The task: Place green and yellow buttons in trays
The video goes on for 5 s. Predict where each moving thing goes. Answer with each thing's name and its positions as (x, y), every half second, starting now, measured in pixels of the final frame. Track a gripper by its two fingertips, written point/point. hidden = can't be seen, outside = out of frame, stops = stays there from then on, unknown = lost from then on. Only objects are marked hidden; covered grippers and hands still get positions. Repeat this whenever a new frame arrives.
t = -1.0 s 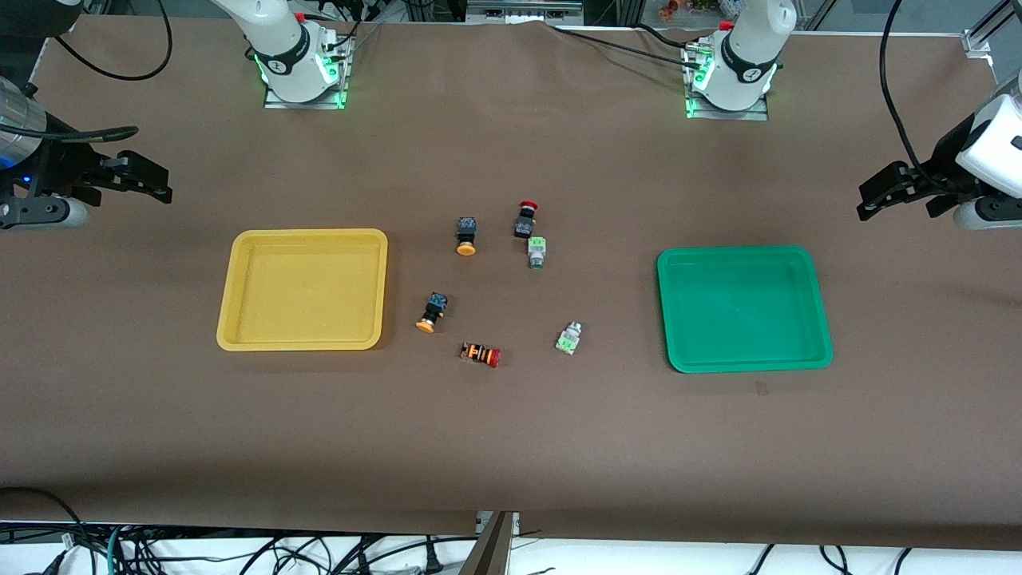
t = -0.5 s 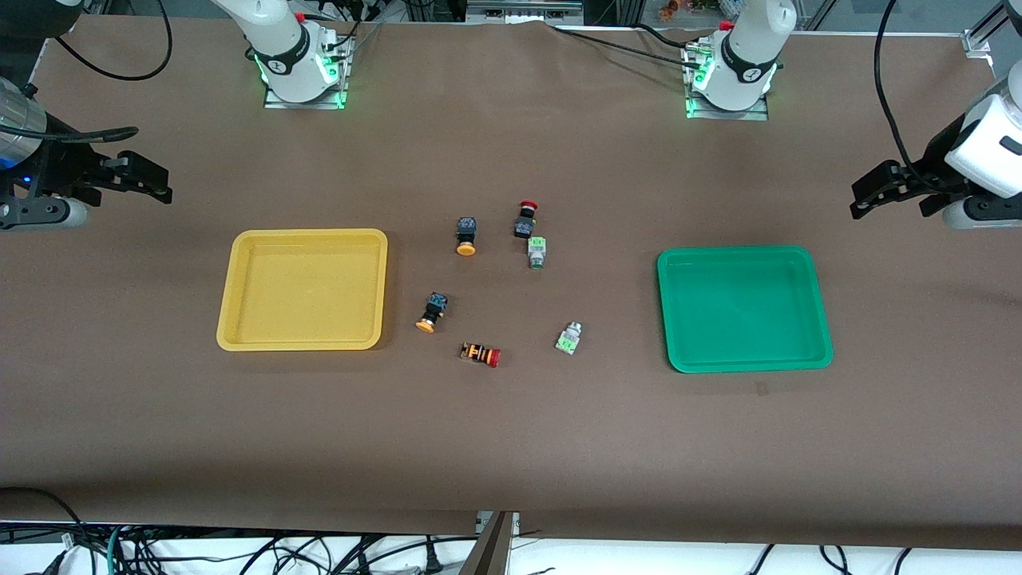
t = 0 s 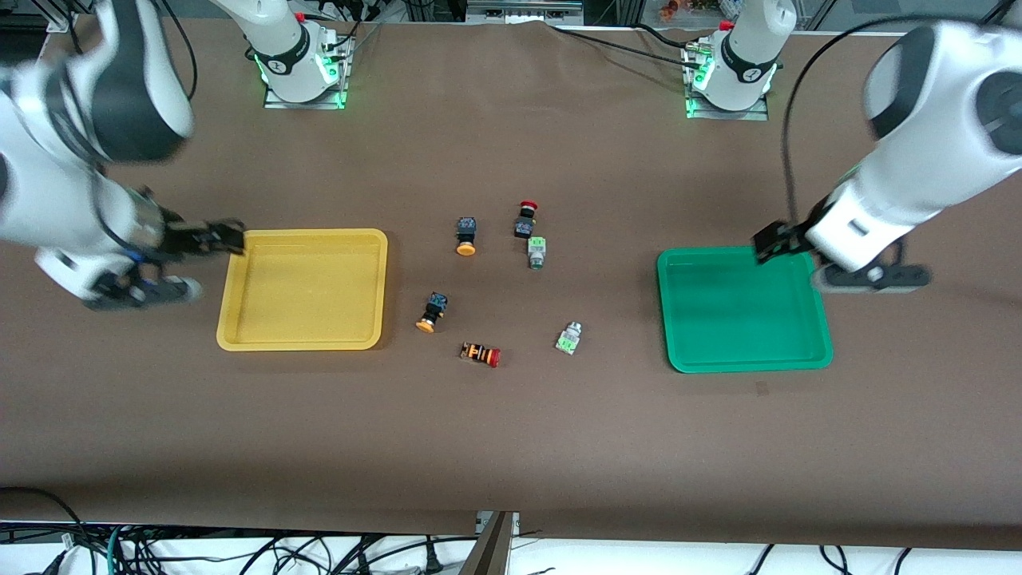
yellow button: (431, 311) (431, 311) (431, 311) hidden hidden hidden hidden (294, 289) stops
yellow button: (466, 236) (466, 236) (466, 236) (466, 236) (466, 236) (466, 236) (466, 236) (466, 236) (466, 236) (448, 244) (380, 268)
green button: (569, 337) hidden hidden hidden hidden hidden hidden hidden (704, 307) stops
robot's left gripper: (756, 260)/(814, 261) (605, 324)/(653, 333) (555, 335)/(595, 350) (550, 328)/(585, 343) (560, 338)/(577, 345) (676, 308)/(695, 317) (699, 304)/(717, 314) (664, 289)/(707, 306) (575, 263)/(619, 265) (553, 262)/(595, 260) (521, 253)/(560, 251)
robot's right gripper: (187, 258)/(243, 252) (338, 307)/(382, 312) (400, 294)/(440, 309) (423, 305)/(447, 316) (391, 310)/(410, 314) (309, 298)/(328, 299) (283, 287)/(312, 285) (396, 254)/(437, 254) (444, 230)/(482, 230) (455, 236)/(472, 237) (353, 270)/(371, 269)

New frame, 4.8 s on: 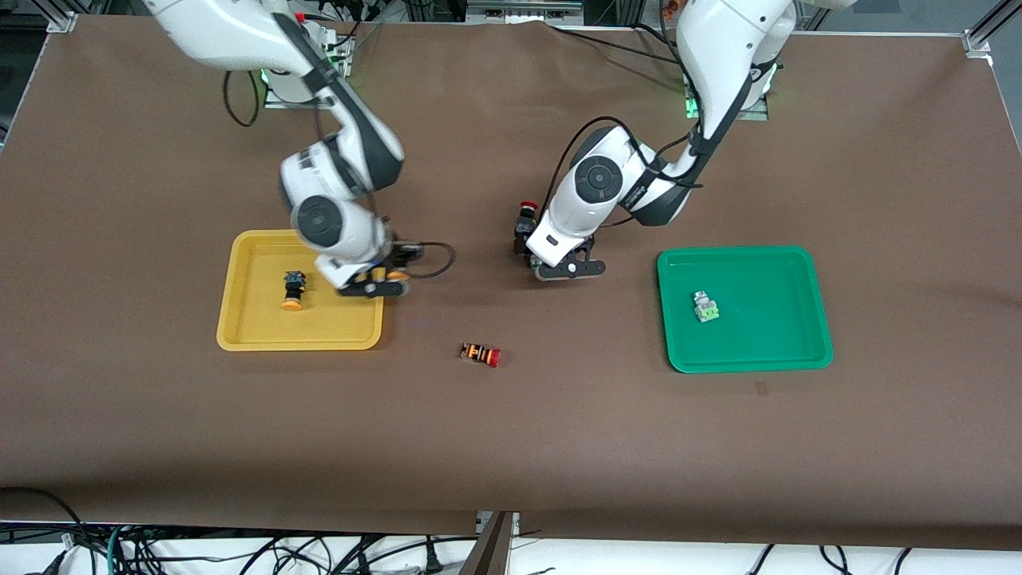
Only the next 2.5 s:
yellow button: (393, 265) (352, 273) (331, 278) stops
robot's left gripper: (526, 254)/(566, 252) (522, 252)/(549, 252) (546, 256)/(563, 258) (691, 288)/(709, 295) (727, 291)/(749, 302) (768, 299)/(817, 319)
robot's right gripper: (391, 257)/(409, 257) (318, 277)/(343, 275) (222, 262)/(274, 259) (119, 217)/(185, 216) (126, 185)/(190, 185) (128, 188)/(192, 187)

